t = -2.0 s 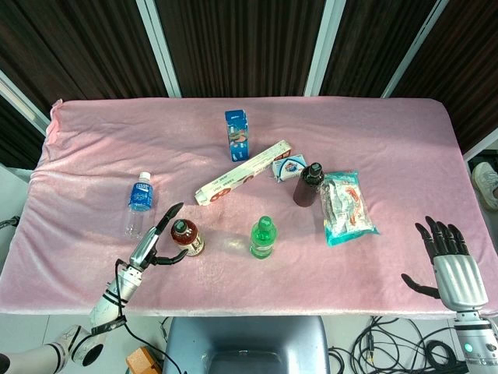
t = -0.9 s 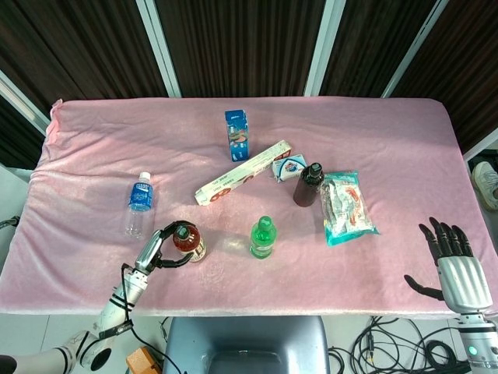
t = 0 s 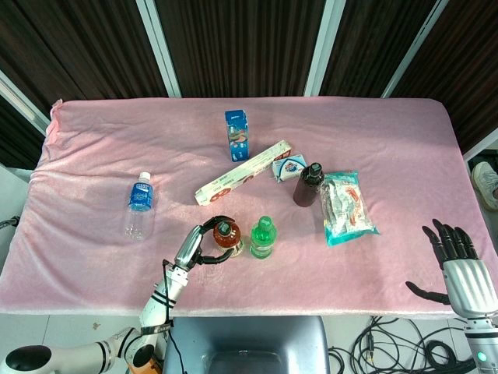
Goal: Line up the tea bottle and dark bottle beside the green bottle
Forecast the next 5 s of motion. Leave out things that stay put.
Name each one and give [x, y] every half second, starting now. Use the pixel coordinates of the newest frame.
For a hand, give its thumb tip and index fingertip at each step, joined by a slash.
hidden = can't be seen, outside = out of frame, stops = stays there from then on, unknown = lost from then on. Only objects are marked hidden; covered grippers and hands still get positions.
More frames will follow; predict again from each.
amber tea bottle: [229, 238] [233, 242] [237, 243] [236, 244] [236, 244] [234, 244] [233, 241] [236, 244] stops
left robot hand: [233, 249]/[234, 221] [237, 252]/[238, 224] [241, 253]/[242, 226] [240, 253]/[242, 226] [239, 254]/[242, 228] [237, 254]/[240, 228] [236, 253]/[233, 210] [215, 255]/[212, 207] [141, 259]/[133, 211] [66, 270]/[53, 225] [60, 275]/[49, 229]
right robot hand: [406, 282]/[423, 226] [416, 284]/[435, 228] [421, 285]/[442, 228] [422, 285]/[444, 228] [421, 286]/[442, 228] [420, 286]/[440, 228] [420, 286]/[441, 229] [419, 286]/[439, 229] [402, 267]/[421, 211] [364, 223]/[380, 171] [331, 200]/[344, 154]

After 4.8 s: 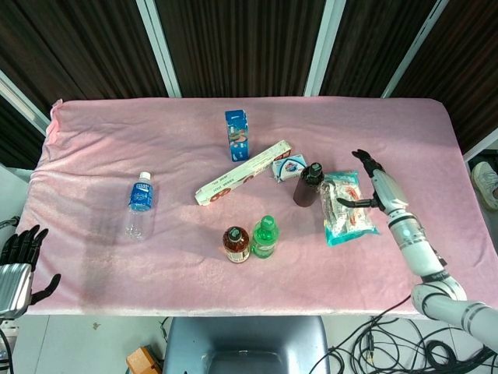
dark bottle: [308, 185] [308, 185] [308, 186] [307, 185] [300, 188] [299, 212] [298, 230] [293, 233] [291, 235] stops
left robot hand: [59, 274]/[47, 229] [61, 275]/[50, 230] [63, 276]/[53, 231] [63, 276]/[52, 231] [61, 275]/[50, 230] [63, 275]/[53, 230] [66, 276]/[55, 230] stops
right robot hand: [338, 199]/[352, 152] [320, 200]/[332, 156] [304, 201]/[311, 163] [300, 194]/[304, 168] [293, 194]/[298, 173] [293, 220]/[296, 195] [292, 239]/[294, 213] [287, 241]/[289, 216] [285, 242]/[288, 217] [285, 245]/[287, 219] [286, 247]/[283, 209]

